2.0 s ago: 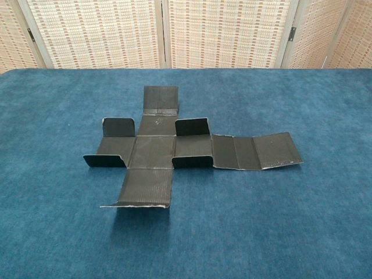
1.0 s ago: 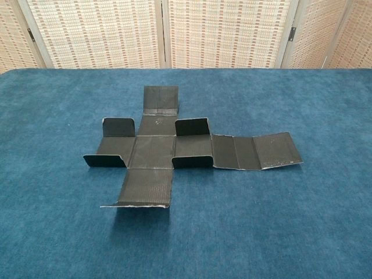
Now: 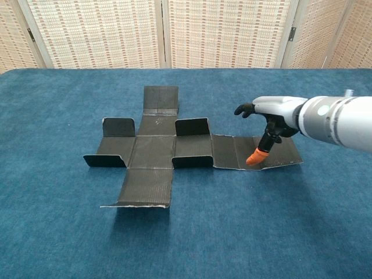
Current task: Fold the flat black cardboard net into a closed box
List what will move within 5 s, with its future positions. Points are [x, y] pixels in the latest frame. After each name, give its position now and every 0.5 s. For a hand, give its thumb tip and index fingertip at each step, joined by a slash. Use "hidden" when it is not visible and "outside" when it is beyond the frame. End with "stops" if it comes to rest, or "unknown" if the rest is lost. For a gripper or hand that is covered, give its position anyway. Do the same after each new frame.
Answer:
black cardboard box net: [176, 149] [176, 149] [176, 149] [176, 149] [176, 150] [175, 146] [170, 146] [169, 150] [166, 151] [167, 152] [169, 158]
left robot hand: outside outside outside outside outside outside [0, 146]/[19, 92] [40, 147]/[60, 94] [67, 157]/[83, 104] [90, 165]/[110, 107] [115, 161]/[130, 96]
right robot hand: [247, 163]/[234, 113] [230, 167]/[220, 121] [225, 174]/[215, 128] [225, 176]/[213, 130] [225, 175]/[214, 135] [215, 161]/[208, 120] [214, 156]/[201, 112] [224, 156]/[203, 112] [222, 155]/[199, 110] [219, 157]/[196, 112] [213, 155]/[180, 113]

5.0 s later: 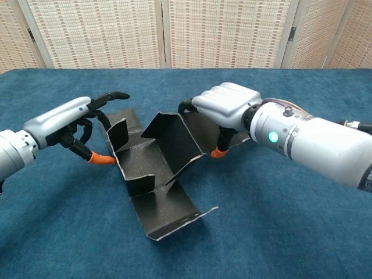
black cardboard box net: [169, 158] [170, 165] [173, 167] [173, 166] [172, 163] [166, 166] [157, 145] [142, 101] [119, 57] [113, 32] [115, 38]
left robot hand: [115, 161]/[130, 96] [126, 174]/[147, 110] [131, 180]/[152, 123] [134, 188]/[155, 134] [137, 188]/[152, 141] [133, 187]/[148, 139] [120, 160]/[134, 124] [105, 108]/[119, 91] [87, 53]/[112, 73] [79, 23]/[108, 53] [83, 40]/[110, 63]
right robot hand: [213, 155]/[180, 113] [212, 144]/[166, 115] [208, 147]/[153, 121] [206, 144]/[146, 125] [203, 144]/[143, 126] [213, 149]/[146, 121] [228, 106]/[173, 37] [267, 68]/[224, 0] [297, 5]/[256, 0] [259, 34]/[218, 0] [182, 26]/[150, 0]

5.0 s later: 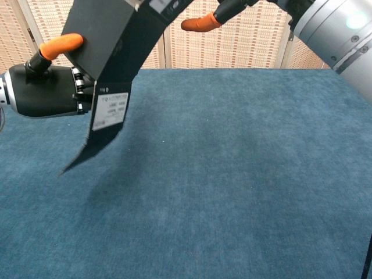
black cardboard box net: [115, 38] [116, 60] [122, 75] [123, 85] [138, 106] [145, 135] [147, 148] [148, 154] stops
left robot hand: [83, 40]/[110, 63] [85, 60]/[112, 77] [96, 86]/[117, 87] [99, 108]/[117, 95] [113, 127]/[128, 99] [121, 153]/[138, 115] [125, 174]/[141, 132] [126, 182]/[141, 138] [126, 183]/[141, 138] [127, 186]/[142, 139] [131, 184]/[142, 139]
right robot hand: [182, 26]/[150, 0] [191, 22]/[157, 0] [175, 32]/[143, 0] [183, 36]/[148, 0] [173, 83]/[138, 0] [183, 151]/[129, 80] [176, 164]/[121, 102] [172, 171]/[125, 123] [172, 174]/[129, 136] [176, 178]/[131, 138] [180, 177]/[134, 135]

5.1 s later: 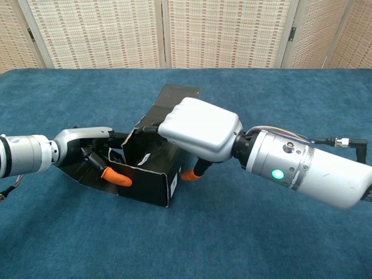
black cardboard box net: [148, 156] [150, 153] [149, 154] [150, 152] [154, 152] [158, 154] [158, 153] [152, 153] [143, 144] [138, 134] [135, 126]
left robot hand: [131, 183]/[142, 139] [135, 185]/[144, 141] [135, 187]/[144, 141] [134, 186]/[143, 140] [135, 183]/[144, 133] [132, 173]/[144, 117] [120, 156]/[134, 96] [110, 145]/[123, 86] [105, 141]/[118, 85] [95, 131]/[105, 75] [83, 116]/[88, 60]
right robot hand: [181, 176]/[135, 134] [189, 189]/[144, 151] [190, 190]/[156, 164] [190, 180]/[153, 156] [202, 175]/[146, 136] [218, 172]/[169, 113] [227, 183]/[203, 118] [191, 193]/[192, 138] [171, 179]/[181, 127] [164, 165]/[176, 119] [150, 158]/[166, 117]

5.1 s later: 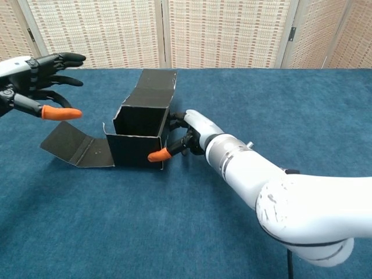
black cardboard box net: [134, 126] [133, 77] [142, 54] [152, 69] [156, 89] [155, 107] [161, 124] [163, 138] [163, 146] [163, 150] [160, 152]
left robot hand: [81, 114]/[86, 58] [80, 151]/[98, 133] [92, 148]/[111, 133] [92, 103]/[109, 72] [85, 87]/[108, 23] [108, 105]/[135, 42] [121, 133]/[147, 91] [129, 160]/[152, 131] [129, 176]/[151, 151] [128, 189]/[150, 161] [130, 185]/[148, 164]
right robot hand: [148, 158]/[164, 117] [144, 103]/[164, 79] [162, 77]/[184, 61] [178, 96]/[199, 73] [177, 121]/[197, 88] [174, 142]/[191, 101] [178, 162]/[191, 116] [180, 178]/[190, 130] [181, 187]/[189, 136] [181, 192]/[187, 139] [180, 194]/[184, 141]

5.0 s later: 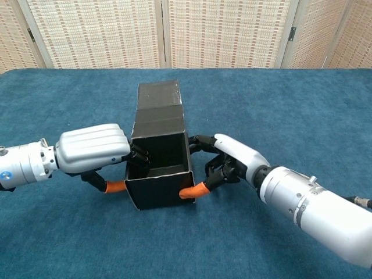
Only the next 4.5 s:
black cardboard box net: [160, 152] [158, 146] [166, 128] [155, 137] [155, 141] [157, 143] [158, 143] [158, 143] [158, 141] [155, 126]
left robot hand: [130, 184]/[148, 164] [128, 181]/[145, 158] [121, 157]/[149, 131] [99, 128]/[126, 71] [83, 139]/[107, 85] [90, 163]/[111, 112] [107, 172]/[125, 123] [124, 176]/[139, 129] [130, 175]/[143, 129] [130, 159]/[139, 117]
right robot hand: [180, 194]/[184, 141] [177, 187]/[184, 136] [182, 170]/[191, 123] [171, 173]/[180, 126] [177, 189]/[179, 129] [201, 158]/[200, 92] [214, 131]/[213, 64] [221, 114]/[222, 47] [223, 120]/[225, 57] [230, 129]/[235, 85]

